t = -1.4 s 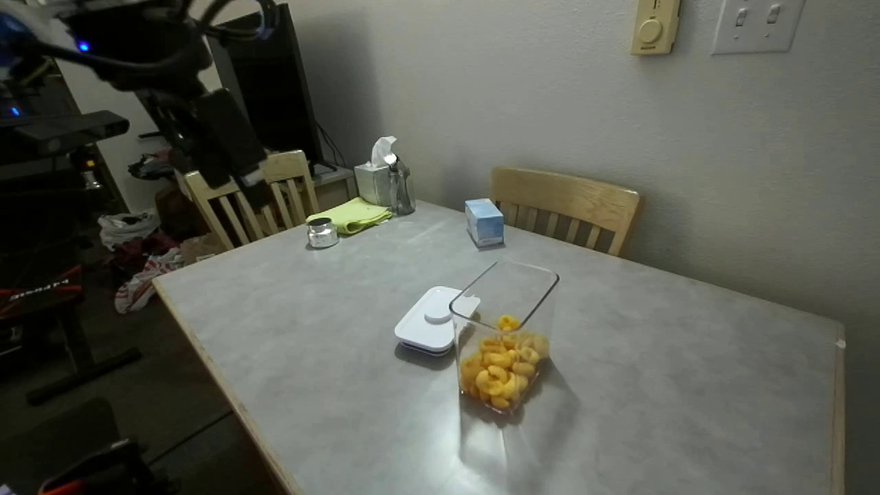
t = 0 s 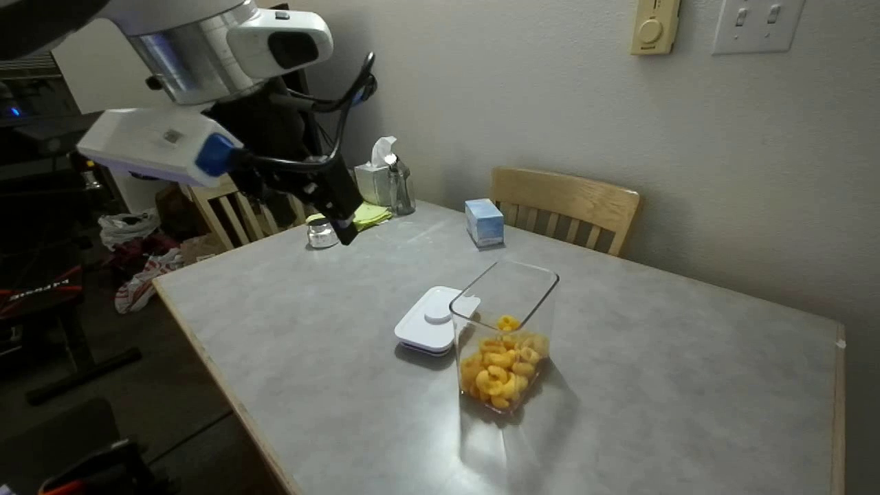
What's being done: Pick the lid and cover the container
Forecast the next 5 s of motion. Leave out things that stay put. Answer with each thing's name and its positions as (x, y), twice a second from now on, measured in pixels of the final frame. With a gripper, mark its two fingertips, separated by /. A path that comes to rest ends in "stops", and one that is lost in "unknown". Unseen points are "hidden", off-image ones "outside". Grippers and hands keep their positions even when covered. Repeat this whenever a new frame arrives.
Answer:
gripper: (350, 236)/(292, 223) (397, 235)/(330, 230) (409, 232)/(342, 229) (425, 240)/(362, 240) (437, 251)/(378, 252) (465, 279)/(410, 283) (469, 283)/(413, 284) (459, 286)/(408, 285) (456, 303)/(407, 301) (466, 318)/(419, 316) (467, 303)/(423, 302)

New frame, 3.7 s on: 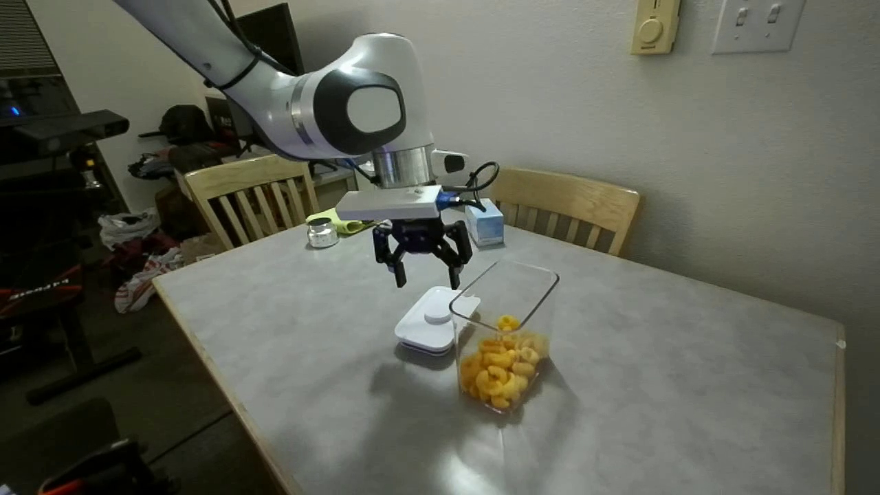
gripper: (454, 286)/(404, 285) (460, 316)/(413, 314) (469, 313)/(423, 312) (462, 298)/(418, 295) (463, 298)/(421, 289) (454, 303)/(413, 291) (450, 308)/(411, 295) (449, 315)/(412, 302) (443, 319)/(416, 309) stops

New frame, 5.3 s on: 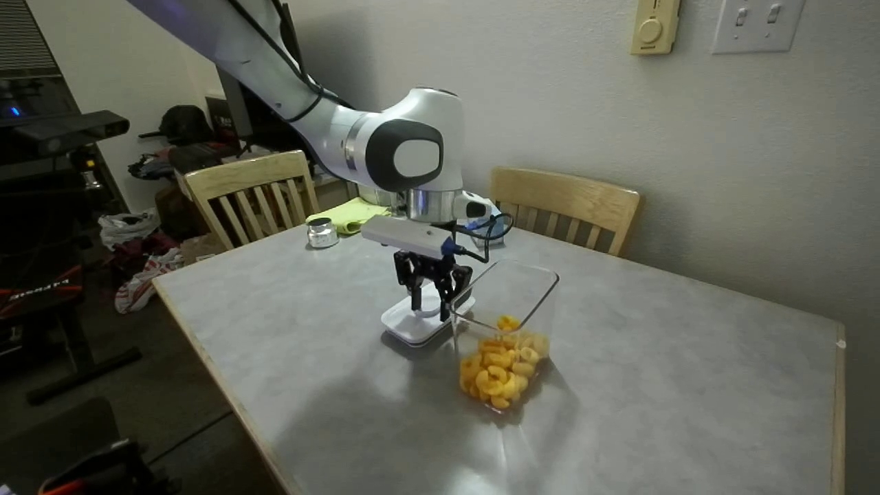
white lid with round button: (428, 313) (428, 313) (428, 313) (428, 312) (430, 312) (431, 312) (434, 312) (435, 308) (438, 275) (444, 224) (459, 209)
gripper: (443, 318)/(417, 309) (451, 315)/(410, 301) (450, 314)/(410, 299) (445, 304)/(409, 289) (443, 314)/(410, 297) (445, 317)/(419, 302) (444, 313)/(425, 303) (444, 308)/(422, 301) (451, 270)/(425, 268) (461, 214)/(431, 217) (472, 188)/(438, 194)

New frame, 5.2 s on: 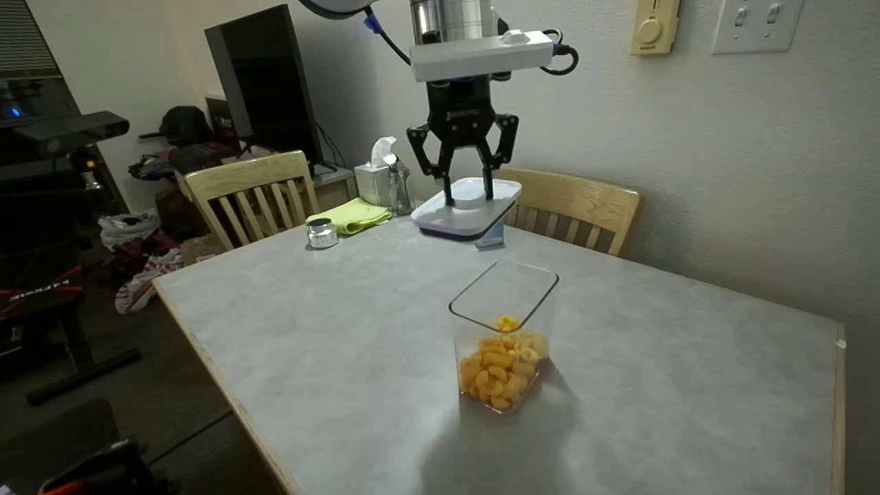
white lid with round button: (466, 208) (490, 236) (503, 269) (501, 282) (498, 292) (496, 294) (496, 294) (500, 295) (507, 296) (511, 294) (512, 291)
gripper: (488, 196)/(453, 202) (512, 226)/(475, 231) (525, 260)/(489, 266) (528, 271)/(492, 277) (518, 284)/(479, 289) (537, 262)/(475, 271) (523, 252)/(484, 253) (492, 273)/(490, 272) (495, 288)/(494, 288) (506, 289)/(505, 289) (498, 247)/(497, 247)

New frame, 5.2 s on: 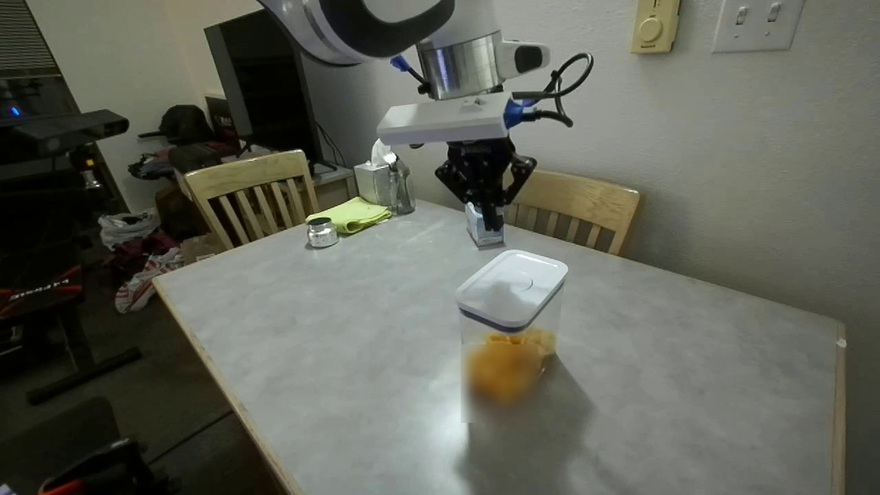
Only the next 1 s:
gripper: (498, 229)/(494, 229) (515, 215)/(478, 212) (517, 208)/(460, 204)

